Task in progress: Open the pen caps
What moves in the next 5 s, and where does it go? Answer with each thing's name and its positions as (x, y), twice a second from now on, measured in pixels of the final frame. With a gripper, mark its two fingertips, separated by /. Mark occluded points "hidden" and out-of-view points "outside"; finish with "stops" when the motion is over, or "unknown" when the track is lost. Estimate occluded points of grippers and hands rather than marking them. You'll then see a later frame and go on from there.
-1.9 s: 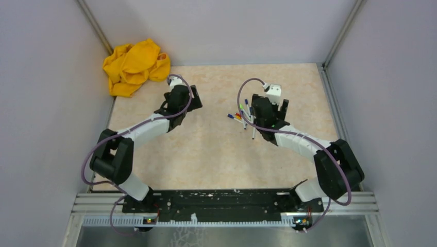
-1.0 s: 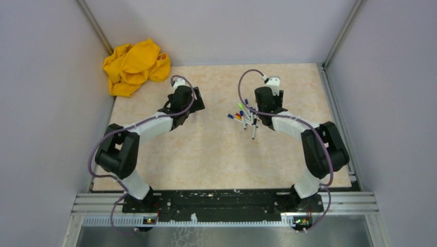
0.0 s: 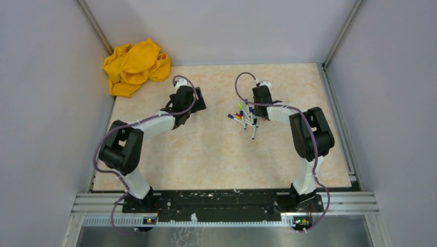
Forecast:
white pen with red tip: (263, 113) hidden hidden hidden hidden (231, 115) (230, 115) (229, 115) hidden hidden hidden
robot's left gripper: (186, 106)/(203, 102) (187, 106)/(203, 102) (188, 108)/(204, 104) (191, 108)/(207, 104) (207, 100)/(221, 96) (218, 103)/(228, 99) (223, 107)/(230, 103) (225, 111)/(231, 107) stops
robot's right gripper: (260, 111)/(265, 111) (259, 115)/(265, 114) (262, 117)/(264, 117) (262, 115)/(262, 115) (241, 117)/(241, 117) (235, 122)/(235, 121) (234, 122)/(234, 122) (231, 120)/(232, 120) (230, 122)/(230, 122) stops

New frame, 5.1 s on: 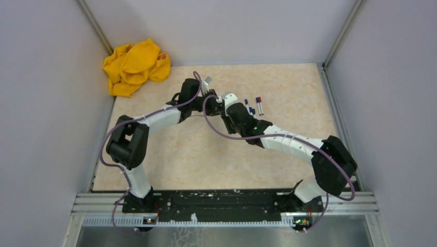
white pen with red tip: hidden hidden hidden hidden hidden hidden hidden hidden (270, 116) (274, 115) (281, 116)
robot's left gripper: (229, 112)/(230, 111) (230, 114)/(231, 113) (227, 113)/(231, 111) (226, 112)/(230, 109) (226, 110)/(226, 110) (222, 108)/(223, 108) (203, 94)/(204, 93) (203, 112)/(204, 111) (197, 111)/(198, 110) (190, 113)/(194, 112) (189, 113)/(195, 112)
robot's right gripper: (227, 123)/(231, 121) (228, 120)/(229, 119) (228, 119)/(229, 119) (228, 117)/(228, 117) (227, 118)/(228, 118) (225, 118)/(225, 117) (231, 129)/(232, 129) (254, 109)/(255, 109) (275, 116)/(275, 116) (277, 113)/(280, 113) (275, 112)/(283, 113)

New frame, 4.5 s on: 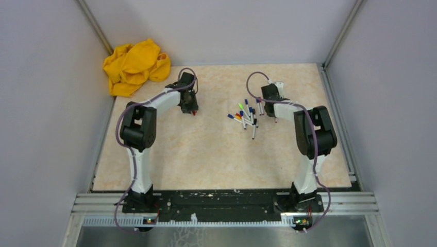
white pen with red tip: (274, 115) (281, 116) (287, 117) stops
robot's left gripper: (189, 113)/(195, 112) (189, 113)/(195, 112) (190, 113)/(196, 112) (192, 112)/(198, 110) (193, 109)/(199, 107) (193, 109)/(200, 107) (195, 109)/(207, 105) (199, 106)/(213, 101) (200, 106)/(214, 101) (201, 105)/(215, 100) (209, 102)/(221, 95)
robot's right gripper: (277, 113)/(280, 113) (275, 112)/(283, 113) (272, 111)/(280, 111) (290, 107)/(298, 108) (292, 110)/(299, 112) (287, 114)/(294, 115) (272, 101)/(279, 101) (262, 102)/(268, 101) (261, 104)/(266, 103) (263, 105)/(263, 105) (259, 109)/(259, 109)

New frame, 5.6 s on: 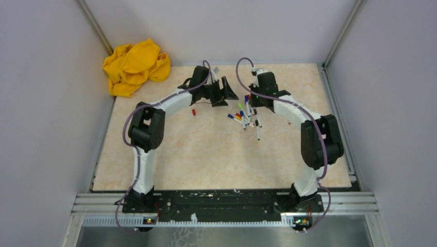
white pen with red tip: (251, 105) (243, 106) (242, 107) (240, 110) (238, 111) (237, 110) (237, 109) (236, 109) (234, 105) (225, 93) (215, 82)
red pen cap: (249, 98) (241, 99) (240, 100) (238, 103) (236, 104) (235, 102) (234, 101) hidden hidden (221, 85) (211, 73)
robot's left gripper: (227, 104)/(237, 98) (231, 105)/(237, 101) (233, 103)/(237, 100) (235, 102)/(238, 100) (234, 102)/(238, 99) (236, 101)/(237, 101) (233, 96)/(234, 96) (232, 98)/(232, 97) (230, 94)/(231, 93) (229, 90)/(230, 89) (206, 67)/(207, 67)
robot's right gripper: (250, 103)/(251, 103) (241, 104)/(242, 104) (241, 104)/(241, 104) (238, 106)/(238, 106) (237, 106)/(237, 106) (236, 106)/(236, 106) (235, 104)/(235, 103) (234, 105)/(234, 105) (232, 102)/(233, 101) (233, 101)/(233, 101) (239, 125)/(239, 125)

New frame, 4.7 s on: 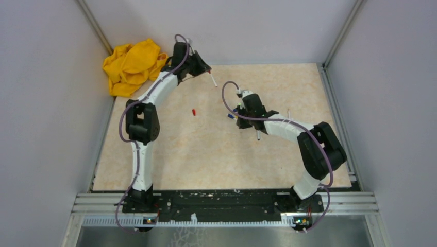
white pen with red tip: (214, 80) (215, 83) (220, 90) (224, 95) (227, 96) (229, 96) (230, 97) hidden hidden hidden hidden
red pen cap: (210, 72) (212, 75) (218, 82) hidden (225, 87) (225, 88) (219, 84) (196, 71) (201, 89) (199, 103) (197, 110)
robot's left gripper: (210, 70)/(211, 69) (211, 71)/(212, 71) (217, 78)/(218, 78) (224, 85)/(225, 85) (224, 84)/(225, 84) (225, 84)/(225, 83) (220, 79)/(221, 78) (193, 67)/(194, 66) (200, 88)/(201, 88) (197, 105)/(198, 104) (197, 109)/(198, 108)
robot's right gripper: (237, 123)/(237, 123) (235, 117)/(239, 116) (227, 103)/(236, 101) (222, 96)/(231, 94) (225, 96)/(225, 96) (227, 97)/(227, 97) (229, 104)/(229, 104) (232, 121)/(232, 121) (257, 108)/(258, 108) (265, 111)/(266, 111) (272, 117)/(273, 117)

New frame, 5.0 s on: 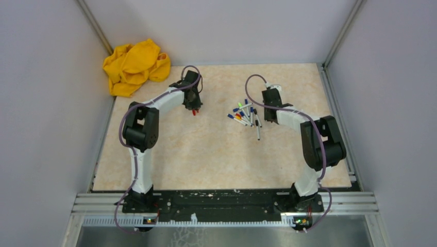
white pen with black cap: (258, 118) (258, 118) (258, 118) (258, 118) (258, 118) (258, 118) (258, 118) (259, 116) (252, 107) (243, 100) (238, 99)
robot's left gripper: (197, 109)/(198, 108) (197, 110)/(198, 110) (196, 110)/(198, 109) (195, 110)/(199, 109) (194, 109)/(201, 107) (195, 106)/(206, 102) (198, 101)/(208, 97) (201, 100)/(211, 96) (216, 97)/(223, 93) (231, 102)/(236, 97) (235, 101)/(238, 98)
robot's right gripper: (273, 117)/(273, 117) (274, 120)/(277, 121) (275, 120)/(279, 120) (276, 120)/(281, 120) (268, 114)/(275, 114) (256, 112)/(264, 111) (256, 116)/(260, 115) (259, 115)/(260, 115) (254, 107)/(254, 107) (240, 105)/(241, 105) (236, 103)/(236, 103)

